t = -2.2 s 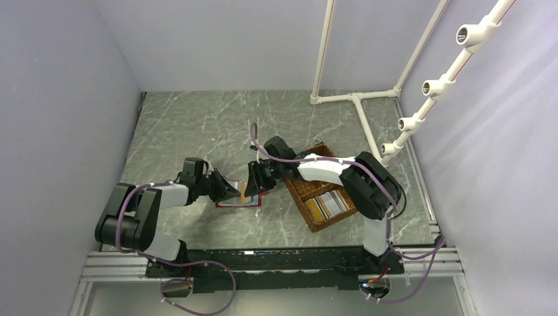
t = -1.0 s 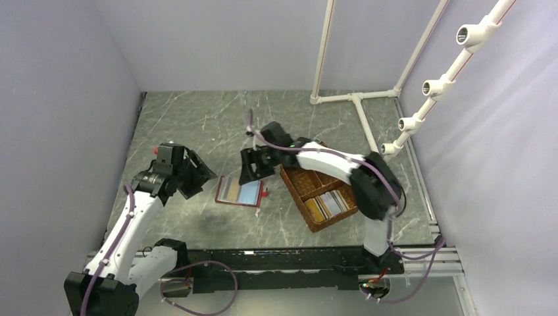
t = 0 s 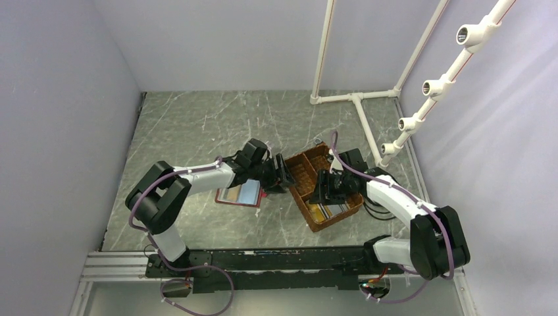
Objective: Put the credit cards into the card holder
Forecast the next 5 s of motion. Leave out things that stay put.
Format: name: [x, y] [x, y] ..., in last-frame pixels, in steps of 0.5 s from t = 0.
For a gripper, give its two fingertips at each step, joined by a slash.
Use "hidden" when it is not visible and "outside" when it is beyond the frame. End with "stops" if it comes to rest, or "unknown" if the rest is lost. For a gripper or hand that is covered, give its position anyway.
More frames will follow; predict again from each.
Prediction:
orange credit card: [316, 210] [316, 210] [310, 208] [309, 206] [309, 202] [311, 194] [313, 187] [312, 183] [308, 183] stops
robot's left gripper: [284, 190]/[296, 184] [282, 190]/[295, 183] [282, 190]/[295, 183] [282, 190]/[295, 183] [282, 189]/[296, 182] [281, 185]/[296, 178] [303, 183]/[312, 178] [313, 180]/[313, 180] [306, 178]/[306, 178] stops
robot's right gripper: [310, 201]/[322, 203] [308, 205]/[318, 207] [307, 204]/[311, 205] [305, 209]/[308, 209] [308, 207]/[309, 207] [318, 195]/[318, 195] [317, 185]/[318, 185] stops

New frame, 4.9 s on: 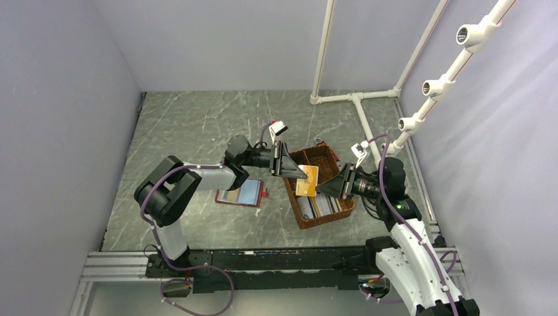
orange credit card: [307, 181] [306, 181] [306, 181] [306, 181] [307, 181] [308, 182] [314, 185] [312, 196] [310, 207] stops
silver credit card: [305, 208] [305, 208] [305, 208] [305, 208] [305, 208] [305, 208] [305, 208] [319, 192] [328, 177] [286, 187] [255, 196]
robot's left gripper: [306, 177]/[306, 177] [306, 176]/[306, 176] [306, 176]/[306, 176] [306, 177]/[306, 177] [305, 177]/[305, 177] [306, 178]/[306, 178] [314, 181]/[314, 181] [313, 189]/[318, 185] [291, 184]/[305, 179] [216, 199]/[237, 189] [213, 197]/[225, 190]
robot's right gripper: [317, 187]/[319, 186] [316, 184]/[318, 184] [316, 183]/[317, 183] [316, 183]/[317, 183] [316, 184]/[317, 184] [316, 184]/[317, 184] [317, 185]/[317, 185] [331, 195]/[331, 195] [331, 177]/[331, 177] [260, 188]/[260, 188] [251, 194]/[251, 194]

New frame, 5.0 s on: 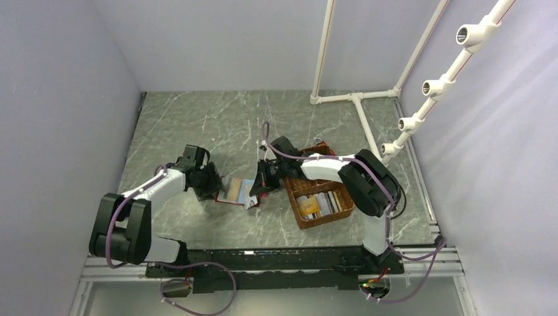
red card holder: [240, 192] [241, 191] [243, 189] [242, 188] [243, 186] [245, 186] [245, 186] [247, 186] [246, 185] [245, 182] [242, 177]
silver credit card: [252, 197] [250, 193] [248, 188] [247, 187] [247, 186] [247, 185] [247, 185] [248, 185] [248, 184] [250, 182] [258, 179]
robot's left gripper: [214, 197]/[225, 190] [217, 196]/[223, 193] [219, 198]/[224, 195] [221, 199]/[225, 196] [221, 199]/[225, 197] [219, 200]/[224, 196] [224, 194]/[226, 193] stops
robot's right gripper: [250, 194]/[251, 194] [249, 194]/[249, 194] [247, 187]/[247, 187] [246, 186]/[246, 186] [244, 185]/[245, 185] [244, 182]/[250, 182] [243, 185]/[244, 185] [243, 185]/[250, 185] [248, 186]/[248, 186] [241, 186]/[241, 186] [252, 183]/[252, 183]

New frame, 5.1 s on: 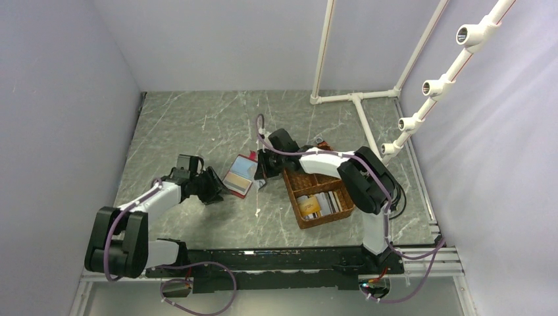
silver credit card: [259, 179] [256, 172] [258, 180] [254, 188] [255, 190] [255, 190] [255, 190] [255, 190] [249, 182] [242, 174] [247, 179]
robot's left gripper: [223, 198]/[230, 192] [229, 195]/[237, 183] [224, 187]/[225, 186] [218, 186]/[218, 186] [218, 187]/[218, 187] [216, 188]/[220, 185] [224, 189]/[228, 186] [249, 197]/[249, 197] [250, 195]/[250, 195] [214, 179]/[227, 168] [217, 188]/[226, 181]
robot's right gripper: [255, 178]/[255, 178] [248, 163]/[248, 163] [253, 181]/[253, 181] [252, 181]/[253, 180] [252, 182]/[257, 181] [256, 190]/[264, 188] [256, 190]/[263, 188] [257, 190]/[262, 189] [259, 191]/[260, 191] [247, 174]/[247, 174] [250, 184]/[250, 184]

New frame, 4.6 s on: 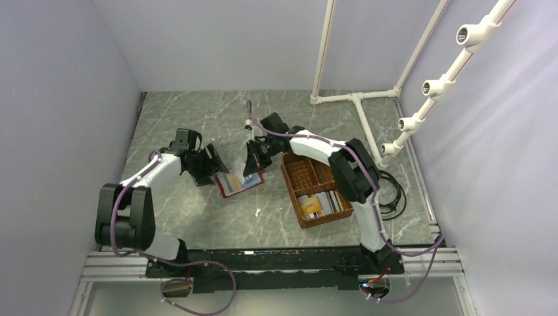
silver credit card: [241, 172] [248, 181] [248, 181] [248, 182] [248, 181] [247, 180] [246, 178] [239, 176] stops
robot's right gripper: [245, 175]/[245, 175] [251, 184]/[251, 184] [252, 187]/[252, 187] [251, 184]/[251, 184] [252, 187]/[252, 187] [253, 185]/[253, 185] [247, 182]/[248, 182] [245, 180]/[245, 180] [243, 179]/[243, 179] [240, 178]/[243, 179] [243, 177]/[251, 176]

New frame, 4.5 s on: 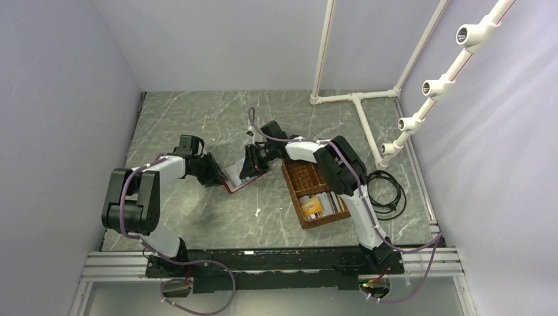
red card holder: [242, 174] [244, 172] [246, 171] [248, 169] [253, 167] [255, 166] [255, 166] [255, 166] [255, 168] [252, 171] [240, 181]
silver credit card: [235, 175] [238, 173] [241, 172] [243, 171] [248, 170] [249, 169] [249, 169] [249, 168] [247, 172] [243, 175] [230, 183]
robot's left gripper: [222, 183]/[227, 180] [223, 182]/[228, 179] [225, 181]/[230, 178] [226, 181]/[229, 178] [220, 188]/[231, 180] [223, 190]/[234, 180] [227, 190]/[235, 181] [236, 178]/[237, 175] [235, 175]/[236, 173] [216, 187]/[228, 176] [205, 193]/[221, 181]
robot's right gripper: [240, 178]/[243, 179] [243, 177]/[251, 175] [239, 178]/[248, 175] [241, 174]/[252, 170] [245, 172]/[257, 166] [249, 166]/[262, 160] [253, 152]/[265, 148] [250, 159]/[258, 157] [243, 167]/[249, 165] [251, 158]/[263, 155] [241, 181]/[254, 177]

